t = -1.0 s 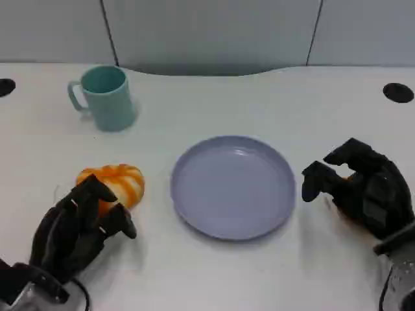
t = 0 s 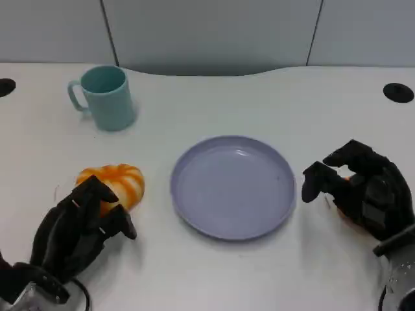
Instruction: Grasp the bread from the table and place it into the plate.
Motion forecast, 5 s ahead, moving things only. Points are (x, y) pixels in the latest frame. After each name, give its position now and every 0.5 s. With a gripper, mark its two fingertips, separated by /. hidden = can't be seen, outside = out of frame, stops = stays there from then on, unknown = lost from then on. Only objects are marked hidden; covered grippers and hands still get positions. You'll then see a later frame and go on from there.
orange striped round bread: (111, 191) (111, 191) (111, 191) (111, 191) (107, 189) (105, 184) (105, 181) (105, 181) (105, 181) (113, 181) (120, 180)
left gripper: (134, 236)/(116, 200) (130, 195)/(137, 141) (127, 183)/(127, 115) (119, 192)/(115, 129) (117, 192)/(119, 160) (120, 182)/(121, 161) (134, 146)/(139, 128) (135, 143)/(147, 118) (126, 173)/(110, 117) (127, 187)/(111, 140) (128, 197)/(113, 160)
right gripper: (306, 200)/(324, 161) (305, 197)/(323, 158) (304, 191)/(323, 154) (305, 193)/(327, 155) (313, 200)/(335, 160) (314, 198)/(336, 157) (311, 200)/(333, 158) (312, 198)/(333, 157) (312, 201)/(334, 160) (313, 203)/(336, 163) (313, 203)/(338, 163)

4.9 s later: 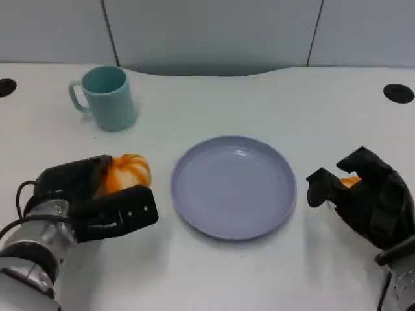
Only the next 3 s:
orange striped round bread: (119, 180) (126, 164) (159, 115) (212, 144) (207, 167) (206, 172) (206, 172)
purple plate: (233, 187) (233, 187) (233, 187) (232, 186) (226, 182) stops
left gripper: (128, 199)/(111, 159) (131, 178)/(123, 147) (154, 136)/(159, 100) (199, 162)/(214, 124) (203, 161)/(209, 133) (188, 162)/(180, 132) (169, 163)/(146, 130)
right gripper: (313, 205)/(337, 165) (312, 195)/(339, 157) (308, 187)/(335, 146) (302, 186)/(326, 146) (299, 185)/(324, 146) (297, 180)/(321, 140) (296, 174)/(318, 132)

